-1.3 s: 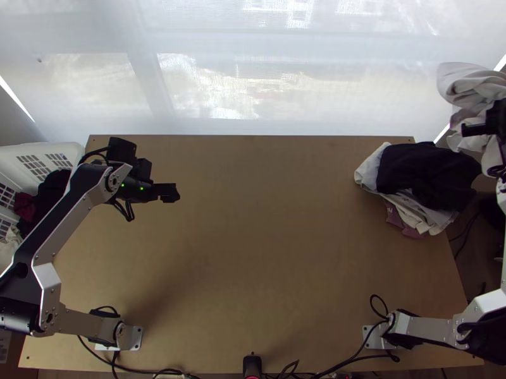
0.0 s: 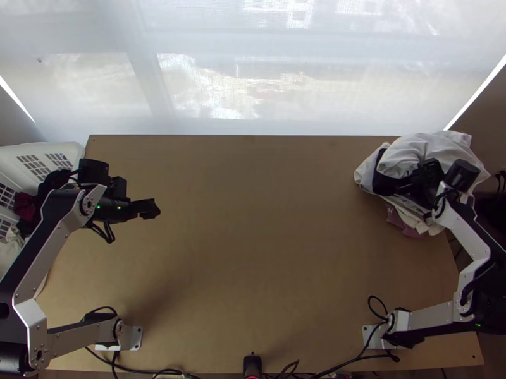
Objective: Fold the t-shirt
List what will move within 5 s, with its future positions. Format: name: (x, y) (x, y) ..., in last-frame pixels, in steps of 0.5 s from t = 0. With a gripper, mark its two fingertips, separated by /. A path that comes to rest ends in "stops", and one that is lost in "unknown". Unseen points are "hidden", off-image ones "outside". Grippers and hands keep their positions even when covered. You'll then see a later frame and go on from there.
white folded t-shirt: (433, 162) (433, 163) (433, 163) (433, 166) (432, 174) stops
robot's left gripper: (137, 217)/(161, 214) (137, 218)/(161, 214) (137, 223)/(161, 219) (135, 228)/(159, 224) (131, 231)/(156, 226) (128, 230)/(153, 225) (115, 217)/(142, 216) (106, 229)/(136, 234) (102, 238)/(133, 243) (101, 242)/(132, 244) (101, 244)/(132, 246)
robot's right gripper: (412, 166)/(416, 164) (400, 173)/(430, 165) (420, 127)/(457, 122) (399, 145)/(428, 143) (390, 174)/(416, 173) (403, 145)/(433, 144) (375, 132)/(410, 127) (359, 196)/(393, 191) (371, 224)/(404, 224) (371, 230)/(403, 232) (371, 231)/(403, 232)

